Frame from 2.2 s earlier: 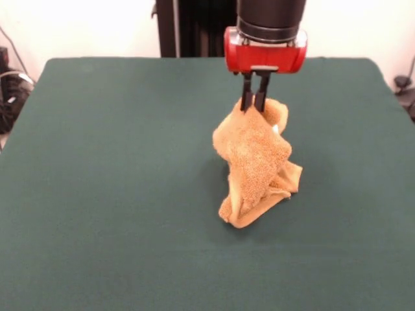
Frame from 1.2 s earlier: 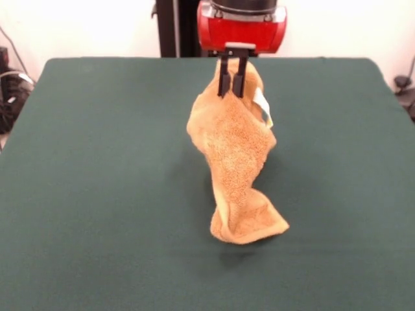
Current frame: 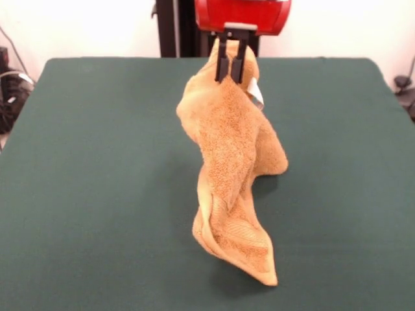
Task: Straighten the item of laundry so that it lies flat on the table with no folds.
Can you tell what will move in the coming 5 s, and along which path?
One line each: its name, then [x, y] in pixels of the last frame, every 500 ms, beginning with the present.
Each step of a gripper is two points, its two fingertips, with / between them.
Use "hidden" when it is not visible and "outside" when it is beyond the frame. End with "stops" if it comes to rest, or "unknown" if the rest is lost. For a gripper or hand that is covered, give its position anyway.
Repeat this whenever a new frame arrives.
orange towel: [231, 157] [211, 158] [192, 159] [189, 165] [183, 170] [172, 174] [151, 175] [140, 176] [140, 181] [143, 188] [144, 189]
gripper: [229, 80]/[229, 80] [210, 76]/[210, 76] [192, 74]/[192, 74] [189, 78]/[189, 78] [183, 87]/[183, 87] [159, 92]/[159, 92] [130, 95]/[130, 95] [115, 97]/[115, 97] [124, 110]/[124, 110] [129, 117]/[129, 117] [127, 116]/[127, 116]

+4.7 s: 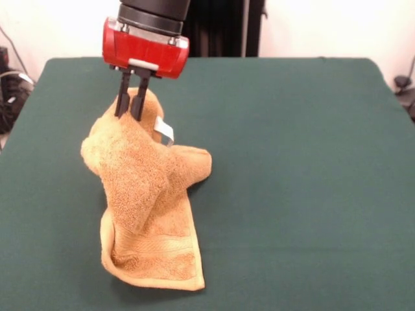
orange towel: [145, 190] [143, 189] [140, 180] [136, 174] [127, 180] [123, 185] stops
gripper: [130, 118]/[130, 118] [125, 115]/[125, 115] [124, 103]/[124, 103] [120, 94]/[120, 94] [128, 97]/[99, 90] [129, 96]/[99, 89] [135, 95]/[105, 89] [139, 94]/[107, 87] [140, 95]/[108, 88] [156, 101]/[124, 95] [185, 108]/[153, 104]

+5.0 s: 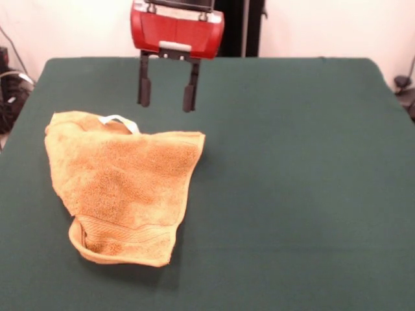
gripper: [185, 108]/[153, 104] [204, 111]/[171, 109] [214, 110]/[182, 108] [233, 99]/[202, 98] [259, 106]/[230, 106] [251, 110]/[223, 109] [220, 105]/[192, 103] [201, 107]/[172, 103] [188, 111]/[159, 106] [186, 115]/[157, 111] [188, 116]/[159, 112]

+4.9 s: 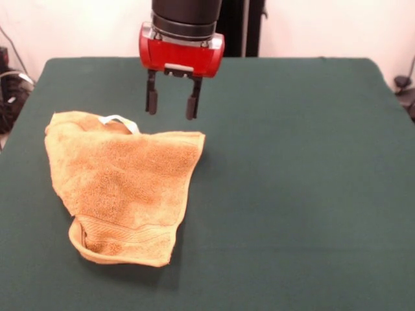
gripper: [188, 116]/[159, 112] [189, 116]/[160, 112] [196, 118]/[167, 114] [204, 120]/[175, 117] [204, 120]/[175, 117] [206, 129]/[177, 126] [209, 142]/[182, 140] [213, 146]/[187, 144] [222, 147]/[196, 145] [222, 146]/[196, 144] [208, 139]/[181, 136]

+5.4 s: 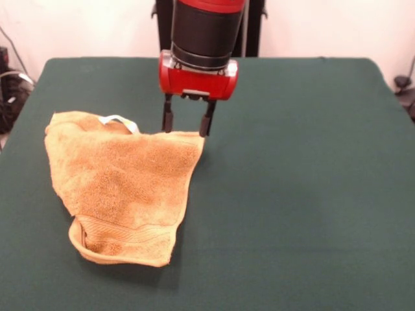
gripper: [201, 134]/[173, 130] [197, 134]/[169, 130] [197, 135]/[170, 131] [197, 135]/[170, 131] [197, 135]/[170, 132] [198, 138]/[171, 135] [201, 146]/[176, 143] [203, 148]/[178, 145] [206, 149]/[182, 147] [205, 154]/[180, 152] [205, 163]/[180, 160]

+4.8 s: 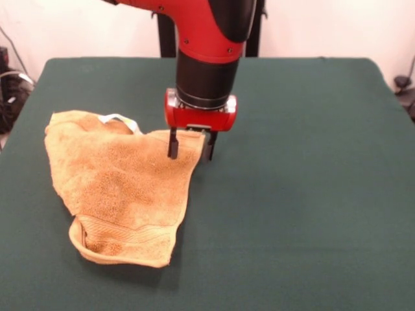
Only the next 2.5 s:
gripper: [205, 160]/[180, 158] [205, 168]/[180, 165] [196, 167]/[187, 167] [192, 164]/[192, 164] [193, 166]/[193, 166] [196, 166]/[194, 166]

